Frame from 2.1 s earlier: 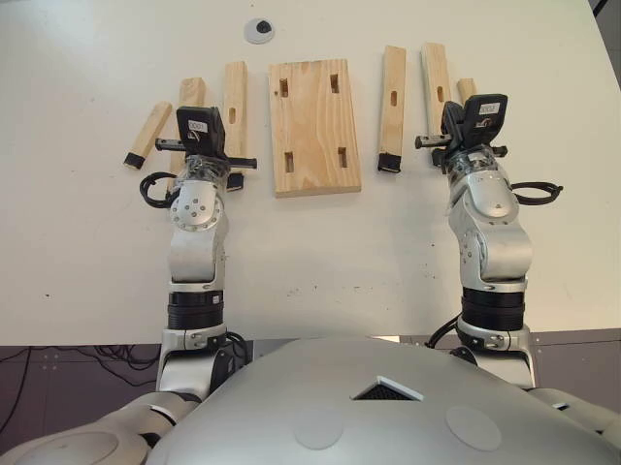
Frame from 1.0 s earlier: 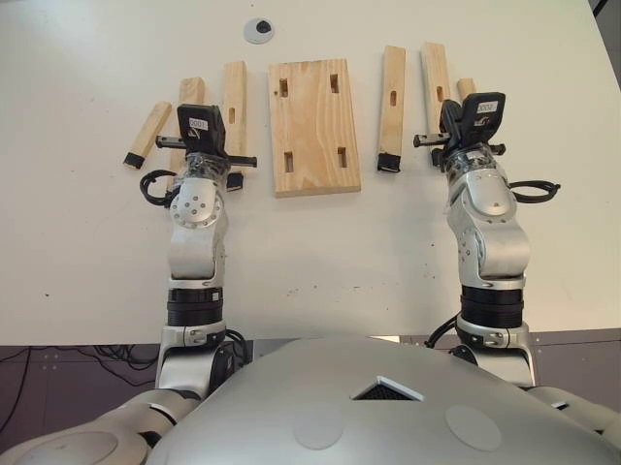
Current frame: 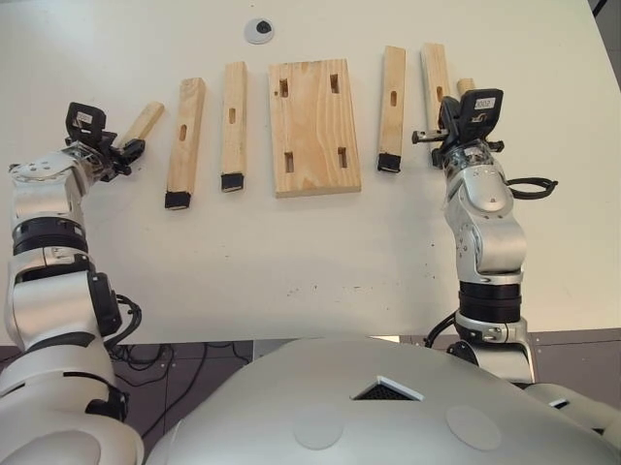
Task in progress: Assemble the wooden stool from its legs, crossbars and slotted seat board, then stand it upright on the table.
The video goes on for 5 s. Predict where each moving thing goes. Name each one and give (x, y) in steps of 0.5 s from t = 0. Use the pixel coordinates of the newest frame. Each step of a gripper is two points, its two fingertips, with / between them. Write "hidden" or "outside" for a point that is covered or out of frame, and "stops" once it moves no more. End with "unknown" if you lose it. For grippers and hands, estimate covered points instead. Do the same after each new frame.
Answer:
short wooden crossbar: (138, 131) (161, 73) (235, 55) (322, 48) (351, 47) (366, 49) (449, 42) (435, 50) (429, 63) (409, 78) (394, 89)
slotted wooden leg: (392, 108) (396, 107) (395, 107) (393, 108) (392, 108) (392, 108) (393, 108) (393, 107) (393, 107) (388, 114) (384, 119)
left gripper: (115, 135)/(144, 143) (144, 85)/(168, 91) (216, 69)/(238, 79) (299, 61)/(319, 77) (325, 61)/(344, 79) (327, 74)/(350, 99) (297, 60)/(326, 83) stops
right gripper: (445, 97)/(458, 99) (439, 88)/(451, 88) (408, 61)/(420, 62) (371, 29)/(384, 32) (363, 17)/(375, 21) (375, 15)/(384, 22) (459, 12)/(467, 21) (449, 27)/(449, 39) (441, 44)/(440, 55) (415, 68)/(422, 71) (394, 87)/(407, 83)

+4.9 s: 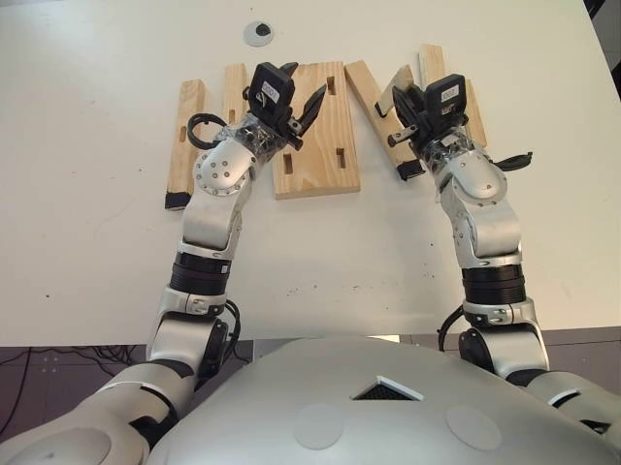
short wooden crossbar: (394, 90) (393, 86) (393, 82) (394, 84) (397, 78) (401, 81) (413, 98) (411, 94) (414, 98) (404, 101) (415, 96)
slotted wooden leg: (384, 120) (384, 114) (383, 108) (382, 111) (379, 109) (383, 115) (396, 126) (396, 130) (394, 130) (387, 131) (382, 139)
slotted wooden seat board: (312, 131) (309, 132) (305, 134) (305, 134) (305, 134) (305, 134) (304, 134) (303, 135) (303, 135) (298, 139) (297, 140)
slotted wooden leg: (438, 107) (440, 106) (442, 105) (444, 104) (444, 104) (444, 104) (452, 103) stops
left gripper: (297, 63)/(326, 85) (309, 59)/(328, 70) (321, 54)/(330, 55) (312, 66)/(321, 67) (313, 68)/(321, 69) (311, 72)/(319, 73) (310, 77)/(318, 77) (310, 80)/(318, 81) (310, 79)/(317, 79) (310, 83)/(317, 84) (310, 85)/(319, 86)
right gripper: (394, 87)/(408, 84) (394, 86)/(407, 79) (394, 84)/(407, 75) (390, 89)/(406, 79) (392, 89)/(408, 80) (396, 93)/(411, 82) (409, 110)/(422, 99) (409, 105)/(422, 94) (404, 103)/(416, 100) (395, 101)/(407, 99) (408, 96)/(417, 91)

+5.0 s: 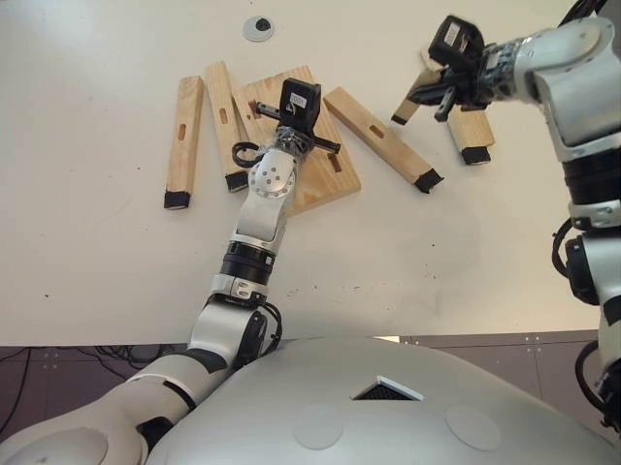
short wooden crossbar: (415, 96) (401, 101) (404, 102) (406, 96) (410, 93) (404, 92) (403, 95) (408, 98) (414, 104) (417, 106) (419, 100)
slotted wooden leg: (382, 139) (382, 139) (384, 136) (387, 134) (390, 133) (387, 134) (388, 134) (393, 135) (401, 136) (406, 134) (405, 131)
left gripper: (310, 85)/(319, 86) (305, 88)/(313, 89) (306, 88)/(314, 89) (304, 91)/(312, 92) (303, 92)/(311, 93) (305, 93)/(313, 94) (303, 93)/(311, 94) (301, 94)/(310, 95) (297, 96)/(306, 97) stops
right gripper: (408, 96)/(417, 91) (392, 101)/(404, 95) (395, 102)/(407, 96) (398, 95)/(409, 88) (403, 92)/(414, 85) (395, 91)/(408, 83) (395, 94)/(408, 86) (400, 98)/(413, 91) (406, 107)/(418, 99) (408, 117)/(420, 108) (405, 87)/(416, 81)

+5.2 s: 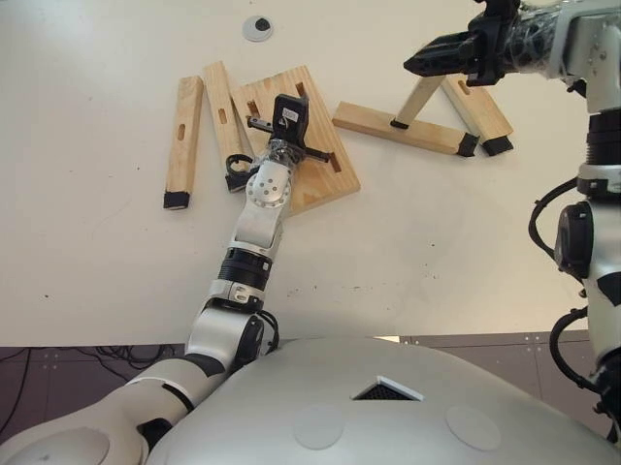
short wooden crossbar: (419, 96) (419, 96) (401, 144) (388, 175) (393, 161) (400, 138) (407, 114) hidden (475, 3) (503, 22) (451, 12)
slotted wooden leg: (405, 130) (405, 130) (405, 133) (406, 136) (408, 124) (412, 106) (416, 87) (462, 49) (460, 48) (412, 82) (385, 69)
left gripper: (298, 97)/(307, 98) (297, 96)/(306, 98) (298, 89)/(306, 91) (298, 86)/(307, 88) (286, 77)/(296, 78) (267, 62)/(278, 61) (247, 47)/(260, 45) (303, 20)/(316, 26) (294, 0)/(316, 5) (301, 0)/(323, 0) (280, 0)/(303, 0)
right gripper: (404, 65)/(413, 60) (413, 0)/(425, 0) (397, 43)/(410, 44) (414, 29)/(426, 29) (441, 24)/(455, 21) (441, 65)/(457, 57) (441, 106)/(460, 92) (486, 61)/(502, 58) (493, 70)/(508, 78) (456, 140)/(473, 144) (440, 137)/(457, 144)

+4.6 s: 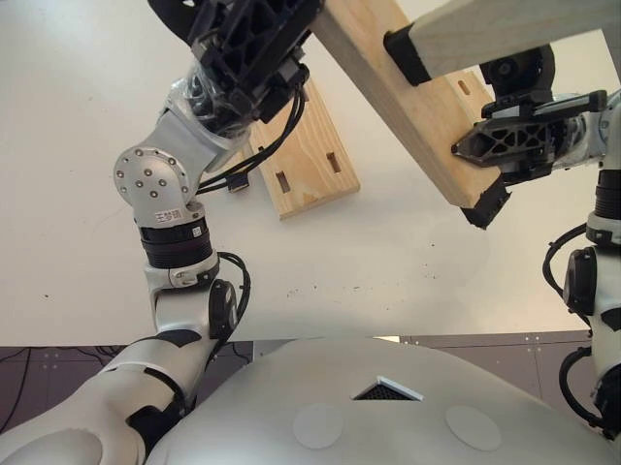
short wooden crossbar: (509, 27) (437, 8) (369, 52) (301, 97) (302, 95) (303, 95) (303, 94) (297, 95) (287, 99) (277, 102) (272, 107)
slotted wooden leg: (406, 87) (380, 64) (316, 73) (252, 82) (257, 95) (259, 100) (260, 100) (253, 102) (241, 105) (229, 108) (229, 115)
left gripper: (312, 0)/(333, 0) (272, 0)/(296, 0) (234, 0)/(256, 0) (197, 0)/(215, 0) (207, 17)/(222, 15) (223, 15)/(235, 20) (240, 30)/(251, 39) (244, 48)/(255, 57) (241, 56)/(252, 64) (237, 64)/(250, 72) (234, 81)/(247, 88)
right gripper: (451, 148)/(469, 152) (437, 134)/(454, 141) (437, 71)/(460, 71) (438, 8)/(466, 0) (428, 44)/(457, 38) (416, 68)/(443, 66) (411, 80)/(437, 82) (410, 86)/(435, 87) (408, 88)/(433, 90) (405, 91)/(431, 92) (403, 92)/(429, 93)

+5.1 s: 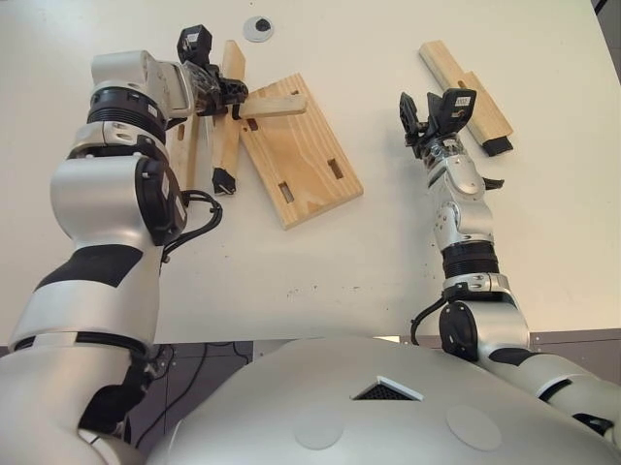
short wooden crossbar: (271, 108) (244, 5) (243, 56) (253, 24) (272, 17) (282, 5) (296, 20) (294, 65) (293, 77) (297, 94) (290, 112)
slotted wooden leg: (229, 116) (207, 53) (190, 81) (215, 56) (236, 55) (232, 44) (237, 56) (234, 75) (232, 79) (232, 84) (222, 93)
slotted wooden seat board: (295, 150) (295, 150) (295, 150) (310, 138) (334, 138) (333, 138) (326, 139) (314, 144) (310, 146) (304, 146) (292, 147)
left gripper: (233, 84)/(246, 91) (196, 0)/(213, 5) (161, 42)/(180, 32) (177, 5)/(194, 0) (197, 8)/(214, 0) (192, 0)/(215, 0) (202, 6)/(226, 5) (209, 33)/(232, 29) (210, 37)/(232, 30) (211, 44)/(236, 35) (201, 59)/(226, 48)
right gripper: (403, 92)/(429, 93) (390, 91)/(417, 88) (379, 115)/(405, 101) (361, 141)/(383, 124) (397, 103)/(425, 93) (379, 154)/(403, 139) (369, 166)/(390, 146) (354, 166)/(376, 145) (348, 166)/(370, 146) stops

